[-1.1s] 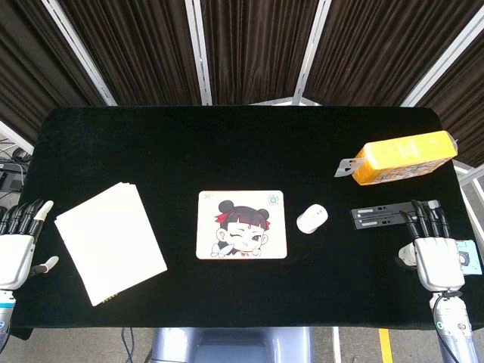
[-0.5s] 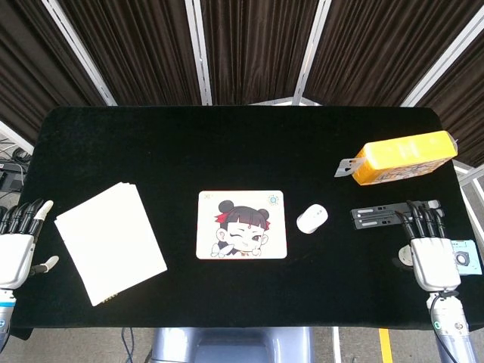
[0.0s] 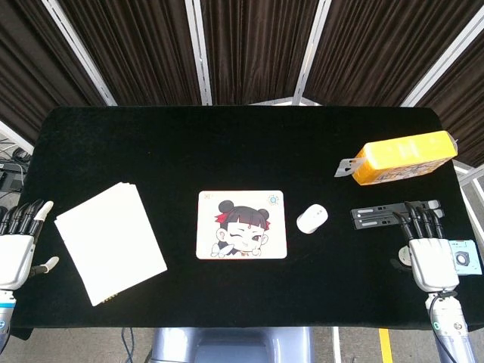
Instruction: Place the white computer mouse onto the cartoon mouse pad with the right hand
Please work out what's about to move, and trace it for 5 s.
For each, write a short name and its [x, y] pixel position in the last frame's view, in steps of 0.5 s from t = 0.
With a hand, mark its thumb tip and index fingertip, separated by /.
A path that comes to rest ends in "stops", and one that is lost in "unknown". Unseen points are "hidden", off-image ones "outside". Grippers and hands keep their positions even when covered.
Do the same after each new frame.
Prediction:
white computer mouse: [312, 219] [312, 219] [312, 219] [312, 219] [312, 219] [312, 219] [312, 219] [311, 216] [311, 219] [310, 218] [300, 217]
right robot hand: [390, 260]/[393, 213] [389, 260]/[392, 213] [369, 249]/[368, 205] [339, 235]/[332, 196] [321, 235]/[312, 202] [316, 234]/[306, 203] [319, 233]/[309, 203] [315, 231]/[306, 202] [312, 231]/[301, 203] [311, 231]/[300, 203] [301, 231]/[290, 203]

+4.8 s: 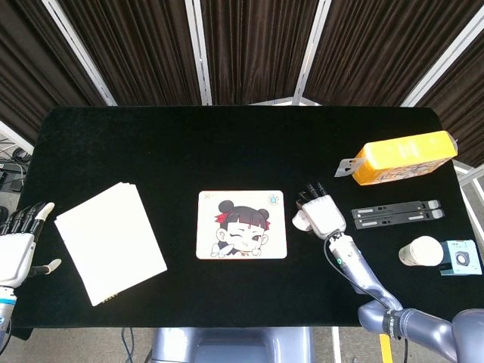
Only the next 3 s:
white computer mouse: [307, 216] [290, 218] [260, 219] [247, 223] [240, 229] stops
right robot hand: [309, 230]/[297, 202] [290, 232]/[279, 204] [263, 235]/[251, 206] [251, 238]/[239, 208] [244, 244]/[230, 214] [248, 242]/[232, 212] [272, 241]/[255, 210]

